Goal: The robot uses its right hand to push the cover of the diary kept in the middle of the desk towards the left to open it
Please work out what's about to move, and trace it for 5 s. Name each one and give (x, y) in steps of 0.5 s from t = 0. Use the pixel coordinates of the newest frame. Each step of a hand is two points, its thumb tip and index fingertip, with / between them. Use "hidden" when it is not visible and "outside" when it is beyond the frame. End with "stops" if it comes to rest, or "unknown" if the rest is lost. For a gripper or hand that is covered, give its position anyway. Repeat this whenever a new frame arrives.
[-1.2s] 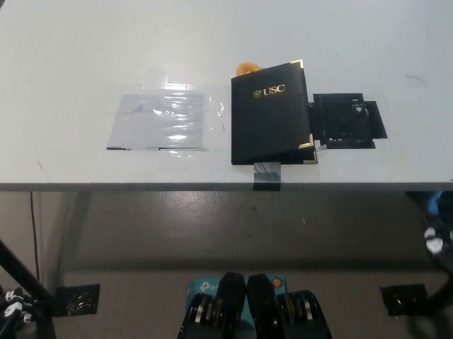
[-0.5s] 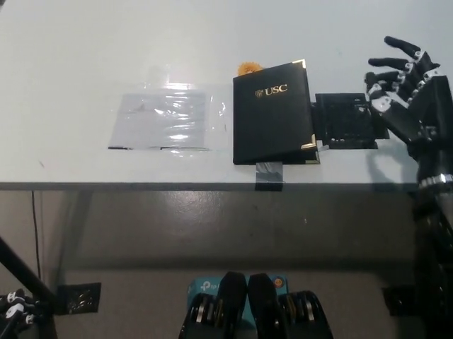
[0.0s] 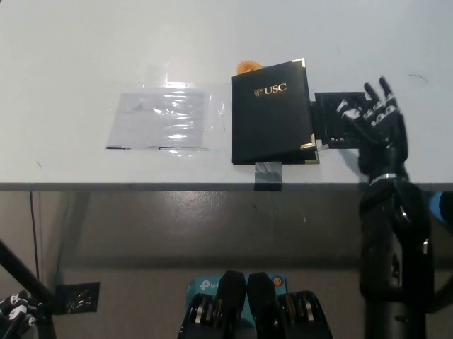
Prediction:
black USC diary: (273, 115) (273, 115) (273, 115) (268, 112) (267, 111) (265, 113) (242, 114) (234, 114) (229, 116) (227, 120) (234, 116)
left hand: (26, 302)/(38, 307) (28, 302)/(41, 307) (33, 304)/(50, 308) (33, 304)/(51, 309) (42, 302)/(60, 307) (50, 302)/(67, 309) (53, 301)/(70, 309) (59, 293)/(73, 297) (66, 286)/(78, 285) (72, 287)/(84, 286) (70, 300)/(86, 300)
right hand: (337, 101)/(382, 78) (328, 123)/(365, 112) (314, 126)/(353, 113) (275, 120)/(311, 106) (251, 129)/(289, 117) (207, 140)/(243, 111) (202, 164)/(231, 119) (202, 168)/(216, 128) (199, 168)/(198, 138) (197, 172)/(188, 147) (216, 172)/(218, 113)

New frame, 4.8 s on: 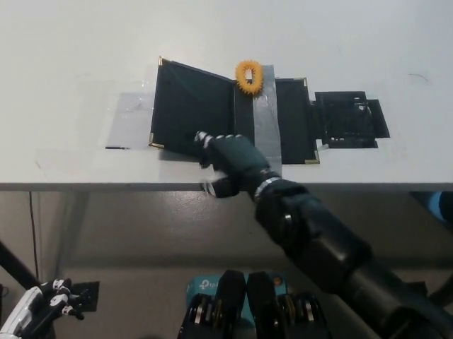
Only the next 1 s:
left hand: (70, 296)/(88, 296) (70, 305)/(82, 307) (70, 311)/(86, 317)
right hand: (202, 185)/(197, 140) (236, 153)/(249, 72) (313, 167)/(335, 119)

